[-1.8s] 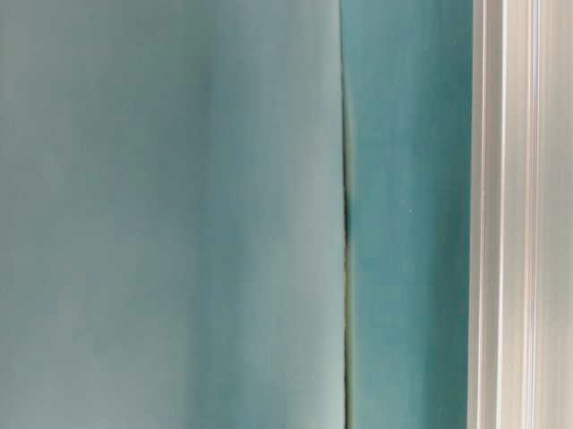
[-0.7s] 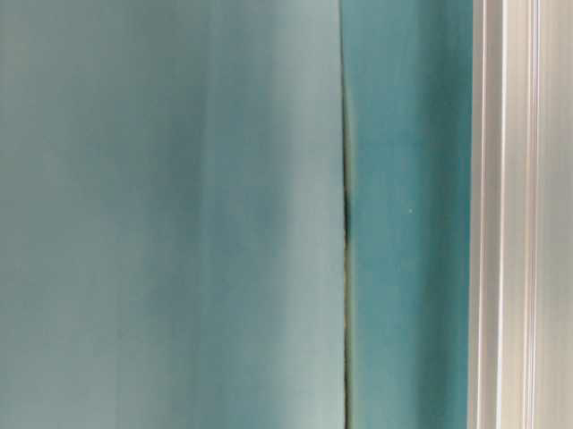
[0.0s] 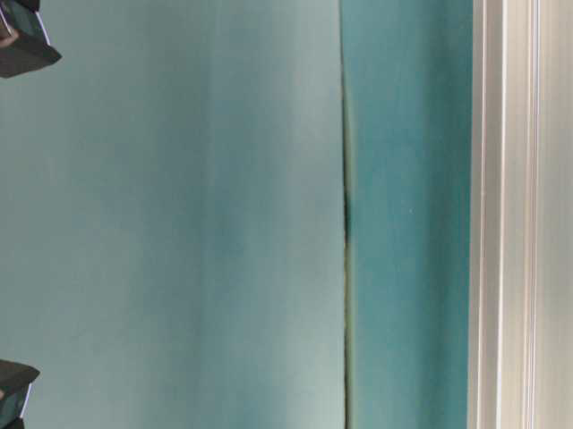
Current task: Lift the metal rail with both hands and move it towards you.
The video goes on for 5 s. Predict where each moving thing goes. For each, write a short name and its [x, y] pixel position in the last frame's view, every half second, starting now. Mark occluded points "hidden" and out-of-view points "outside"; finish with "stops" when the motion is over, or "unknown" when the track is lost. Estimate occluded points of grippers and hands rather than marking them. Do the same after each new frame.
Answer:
silver aluminium rail: [525, 214] [525, 214] [525, 214] [525, 214] [525, 214] [525, 214] [525, 214] [524, 214] [512, 214] [354, 214] [195, 213]

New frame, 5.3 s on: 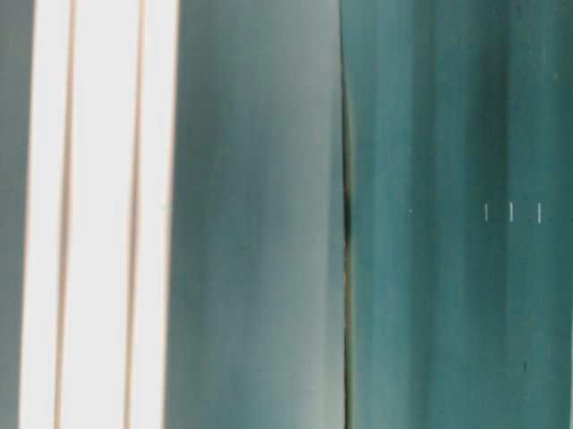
silver aluminium rail: [98, 213] hidden hidden [41, 214] [169, 212] [342, 213] [434, 214] [475, 214] [502, 214] [505, 214] [507, 214]

